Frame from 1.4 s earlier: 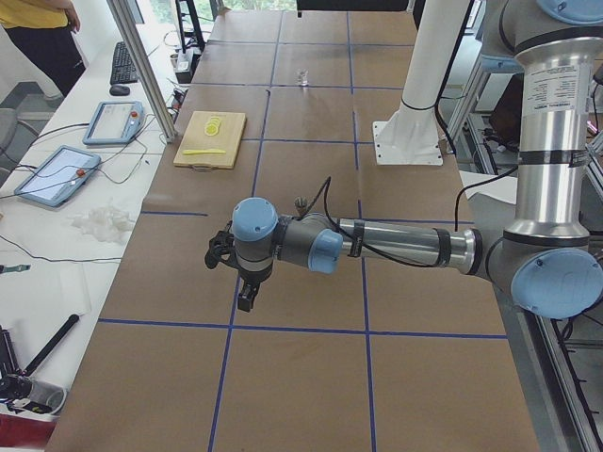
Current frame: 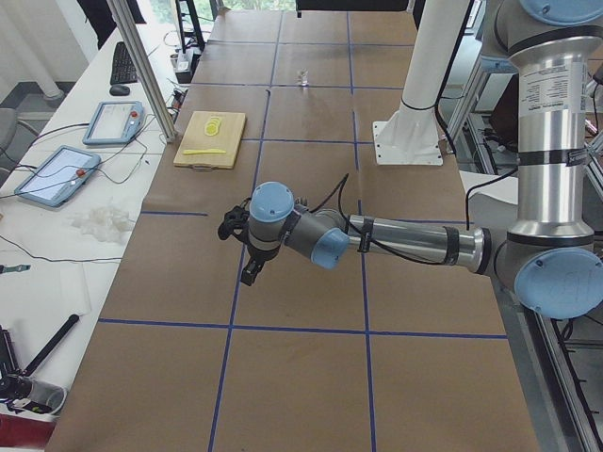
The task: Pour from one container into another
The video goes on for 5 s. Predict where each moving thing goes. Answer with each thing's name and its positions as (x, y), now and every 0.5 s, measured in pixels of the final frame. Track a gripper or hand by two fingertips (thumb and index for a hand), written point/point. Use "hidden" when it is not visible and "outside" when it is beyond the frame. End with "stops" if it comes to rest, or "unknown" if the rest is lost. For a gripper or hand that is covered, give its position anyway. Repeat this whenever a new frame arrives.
robot's left gripper: (251, 281)/(268, 255) (271, 242)/(283, 218) (291, 215)/(297, 192) (297, 210)/(301, 186) (303, 209)/(307, 186) (310, 215)/(314, 194) (311, 221)/(315, 200) (309, 224)/(313, 204) (308, 227)/(312, 207) (303, 228)/(307, 208) (296, 228)/(299, 209)

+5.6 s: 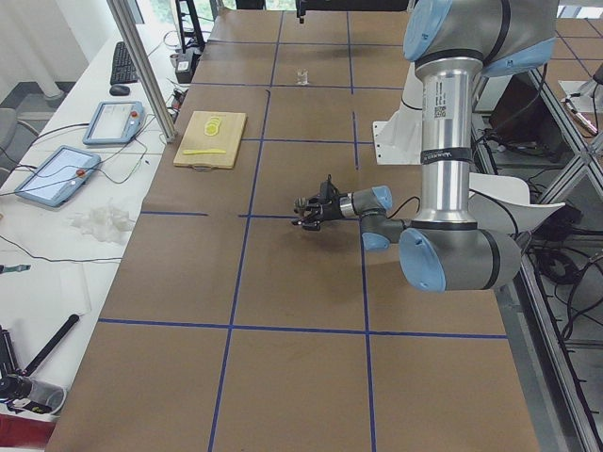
metal jigger: (301, 213) (299, 202) (297, 190) (295, 180) (297, 173) stops
robot's left gripper: (293, 225)/(295, 210) (291, 217)/(291, 213) (287, 201)/(288, 196) (286, 185)/(287, 181) (287, 178)/(289, 174) stops
robot's right gripper: (303, 25)/(300, 20) (303, 25)/(300, 20) (302, 25)/(299, 19) (302, 28)/(297, 23) (303, 48)/(300, 41) (310, 62)/(310, 53) (320, 67)/(320, 57) (318, 74)/(319, 63) (317, 83)/(318, 72) (313, 83)/(314, 72) (305, 84)/(307, 73)

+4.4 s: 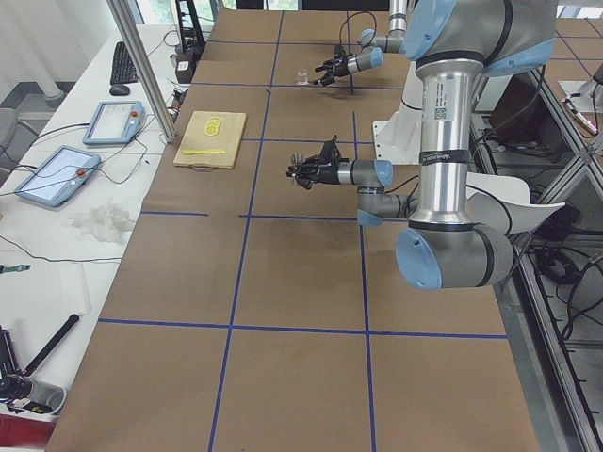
metal jigger: (297, 169) (297, 169) (297, 169) (297, 169) (297, 169) (297, 169) (297, 169) (297, 169) (297, 163) (297, 156) (298, 144)
robot's left gripper: (286, 174)/(288, 170) (286, 175)/(288, 170) (286, 174)/(288, 170) (287, 174)/(288, 170) (287, 174)/(289, 170) (287, 174)/(289, 170) (286, 173)/(288, 169) (286, 173)/(287, 169) (286, 173)/(288, 169) (286, 165)/(288, 161) (288, 146)/(290, 143)
robot's right gripper: (314, 83)/(315, 72) (306, 84)/(308, 73) (303, 83)/(306, 72) (302, 84)/(305, 73) (300, 85)/(303, 74) (299, 86)/(302, 76) (299, 86)/(301, 77) (298, 85)/(299, 79) (297, 84)/(297, 78) (293, 86)/(292, 80) (293, 86)/(292, 80)

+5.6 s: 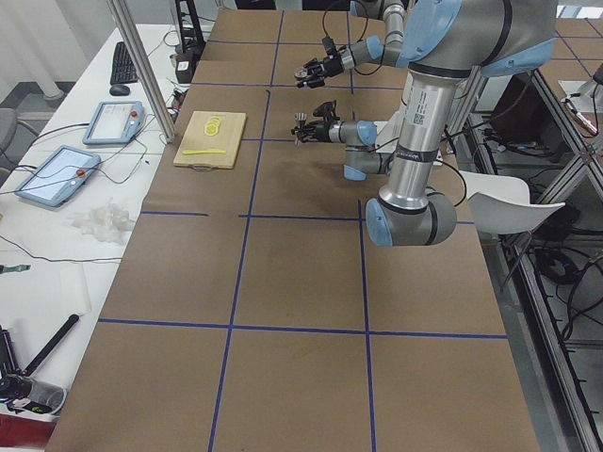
metal jigger: (300, 128) (301, 120) (301, 117) (301, 115) stops
robot's left gripper: (292, 133)/(295, 130) (294, 124)/(297, 121) (293, 118)/(296, 116) (293, 118)/(296, 116) (293, 119)/(296, 117) (293, 117)/(296, 115) stops

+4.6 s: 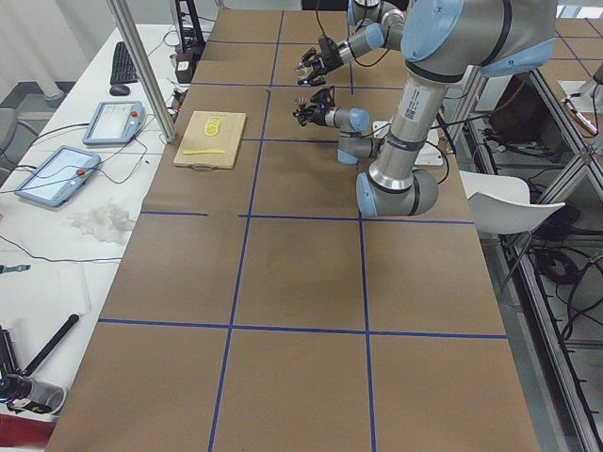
robot's right gripper: (299, 84)/(295, 73) (299, 85)/(295, 73) (299, 84)/(295, 73) (298, 84)/(294, 72) (296, 82)/(292, 71) (296, 82)/(292, 70) (296, 82)/(292, 70) (296, 82)/(292, 70) (295, 80)/(291, 68) (294, 77)/(291, 66) (296, 70)/(293, 61)

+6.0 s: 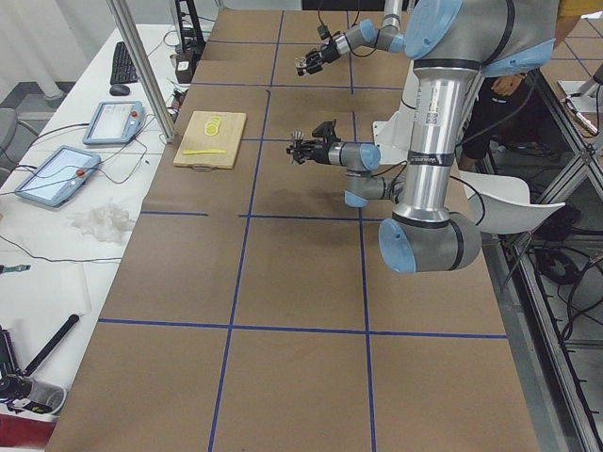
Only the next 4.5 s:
metal jigger: (297, 148) (298, 177) (299, 207) (300, 229) (300, 241) (303, 246) (307, 248) (310, 250) stops
person's left hand: (493, 86)/(496, 93) (513, 128)/(519, 138) (532, 170)/(542, 183) (544, 193)/(557, 207) (545, 190)/(560, 203) outside outside outside outside outside
robot's left gripper: (287, 151)/(290, 149) (286, 186)/(289, 183) (287, 215)/(290, 212) (291, 239)/(293, 234) (290, 248)/(292, 243) (294, 250)/(296, 245) (299, 254)/(300, 249) stops

